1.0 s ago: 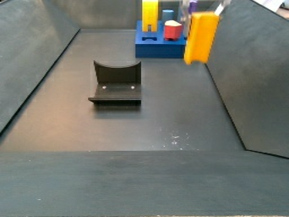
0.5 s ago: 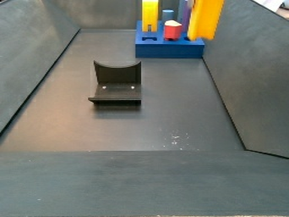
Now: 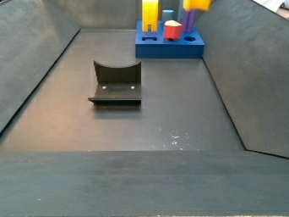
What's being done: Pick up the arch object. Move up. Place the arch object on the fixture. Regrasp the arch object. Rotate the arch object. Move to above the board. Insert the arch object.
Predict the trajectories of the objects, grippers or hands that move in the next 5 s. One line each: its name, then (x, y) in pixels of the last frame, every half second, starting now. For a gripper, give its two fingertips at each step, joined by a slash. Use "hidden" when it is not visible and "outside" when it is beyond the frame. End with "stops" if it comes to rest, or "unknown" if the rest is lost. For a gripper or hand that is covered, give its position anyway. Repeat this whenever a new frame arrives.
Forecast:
yellow arch block: (197, 2) hidden hidden hidden (152, 0) (152, 7) (150, 10) (150, 13) (151, 17) (149, 20) (150, 24)
gripper: outside outside outside outside outside outside (143, 5)/(154, 5) (144, 11)/(155, 11) (145, 14)/(156, 14) (143, 17)/(154, 16) (145, 19)/(156, 19)

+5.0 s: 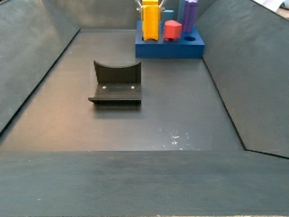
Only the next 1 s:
yellow arch block: (150, 24) (150, 27) (149, 31)
gripper: (145, 19)/(156, 19) (144, 19)/(155, 19) (144, 28)/(154, 28)

